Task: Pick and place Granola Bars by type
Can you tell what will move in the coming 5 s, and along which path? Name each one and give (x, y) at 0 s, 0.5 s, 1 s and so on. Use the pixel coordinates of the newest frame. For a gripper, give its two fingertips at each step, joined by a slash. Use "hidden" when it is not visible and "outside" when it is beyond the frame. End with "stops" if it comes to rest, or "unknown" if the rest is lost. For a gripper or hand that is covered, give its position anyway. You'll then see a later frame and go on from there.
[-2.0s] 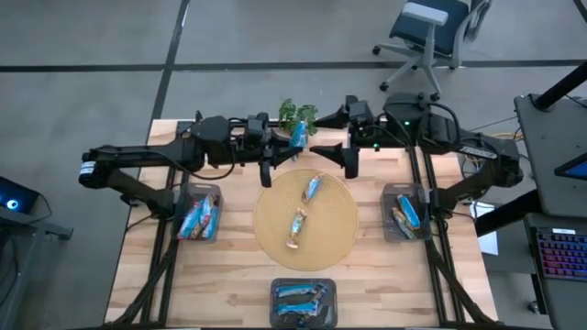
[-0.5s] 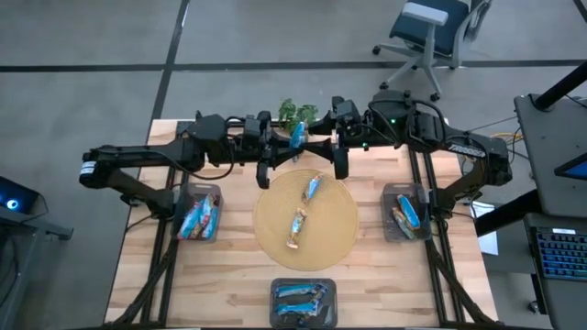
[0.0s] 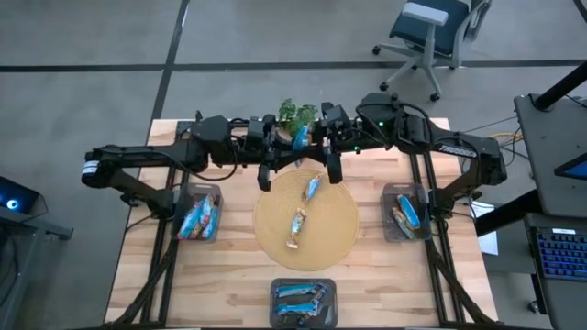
blue-wrapped granola bar: (301, 145) (301, 146) (305, 147) (330, 147) (373, 146) (401, 150) (418, 157) (424, 170) (412, 187) (410, 197) (407, 198)
robot's left gripper: (306, 148)/(306, 151) (306, 148)/(306, 152) (306, 149)/(306, 156) (288, 142)/(289, 152) (264, 148)/(265, 152) (259, 151)/(259, 151) (260, 152)/(260, 152) (260, 152)/(260, 152) (261, 152)/(261, 152) stops
robot's right gripper: (293, 150)/(293, 142) (292, 148)/(292, 143) (293, 147)/(293, 146) (318, 150)/(318, 149) (366, 146)/(366, 145) (385, 154)/(385, 153) (409, 157)/(410, 156) (415, 175)/(415, 174) (403, 199)/(403, 198) (401, 205)/(402, 205) (392, 205)/(393, 204)

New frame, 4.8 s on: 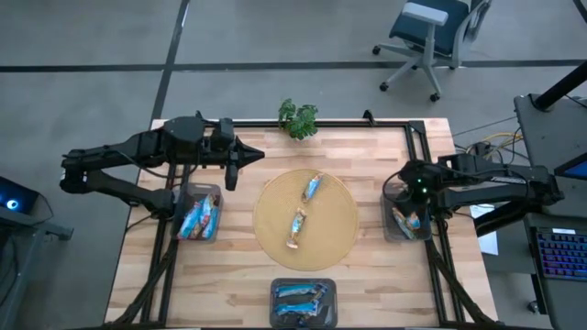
blue-wrapped granola bar: (409, 197) (405, 200) (402, 202) (400, 204) (399, 207) (399, 211) stops
robot's right gripper: (399, 205)/(399, 205) (392, 206)/(392, 205) (392, 207)/(392, 206) (393, 208)/(393, 207) (402, 210)/(402, 209) (404, 214)/(404, 209) (404, 216)/(404, 208) (402, 218)/(402, 212) stops

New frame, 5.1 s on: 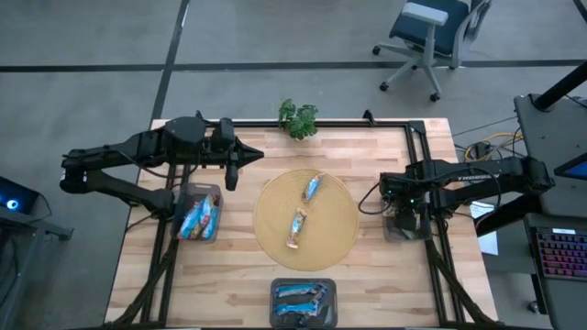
robot's left gripper: (263, 154)/(263, 154) (263, 153)/(263, 153) (263, 153)/(263, 153) (263, 153)/(263, 153) (263, 153)/(263, 153) (263, 153)/(263, 153) (260, 157)/(260, 157) (258, 158)/(258, 158) (249, 153)/(249, 153) (243, 151)/(243, 151) (241, 152)/(241, 152)
robot's right gripper: (399, 219)/(400, 209) (397, 215)/(399, 205) (398, 215)/(400, 209) (399, 218)/(401, 207) (384, 216)/(386, 205) (361, 210)/(362, 198) (343, 197)/(343, 185) (338, 186)/(337, 174) (327, 186)/(323, 175) (314, 187)/(307, 178) (314, 190)/(307, 181)

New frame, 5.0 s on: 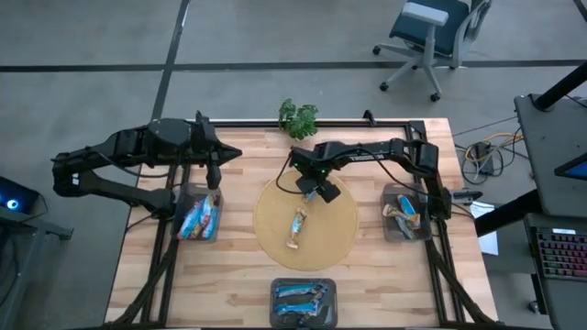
blue-wrapped granola bar: (312, 188) (312, 188) (314, 189) (316, 190) (316, 188) (316, 180) (316, 169) (326, 164) (348, 157) (369, 158) (386, 169)
robot's left gripper: (241, 152)/(241, 152) (234, 160)/(234, 160) stops
robot's right gripper: (314, 190)/(307, 181) (314, 190)/(307, 182) (316, 191)/(310, 183) (318, 191)/(313, 186) (318, 188)/(317, 187) (322, 184)/(321, 183) (316, 177)/(316, 175) (322, 172)/(322, 171) (346, 163)/(345, 161) (368, 161)/(368, 160) (388, 173)/(388, 171)

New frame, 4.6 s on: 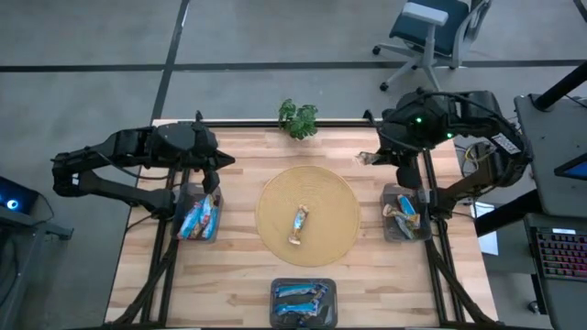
blue-wrapped granola bar: (373, 159) (389, 171) (405, 184) (407, 192) (405, 200) (404, 204) stops
robot's right gripper: (371, 163)/(371, 161) (393, 175)/(393, 174) (407, 189)/(407, 187) (411, 200)/(411, 199) (408, 208)/(408, 206) (408, 208)/(408, 206) (409, 208)/(408, 206) (409, 206)/(408, 197) (408, 206)/(407, 197) (378, 200)/(377, 191) (357, 187)/(356, 176)

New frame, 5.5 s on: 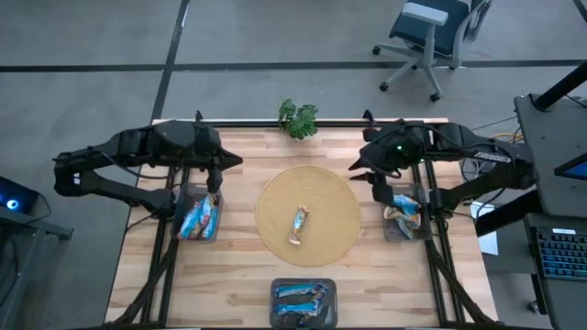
robot's left gripper: (241, 160)/(241, 161) (257, 158)/(257, 158) (262, 155)/(264, 165) (272, 158)/(276, 174) (291, 167)/(292, 185) (299, 178)/(296, 198) (305, 184)/(296, 200) (306, 192)/(300, 208) (297, 188)/(306, 202) (294, 197)/(308, 204) (291, 206)/(304, 213)
robot's right gripper: (350, 179)/(349, 172) (354, 177)/(354, 177) (356, 178)/(356, 178) (358, 178)/(358, 178) stops

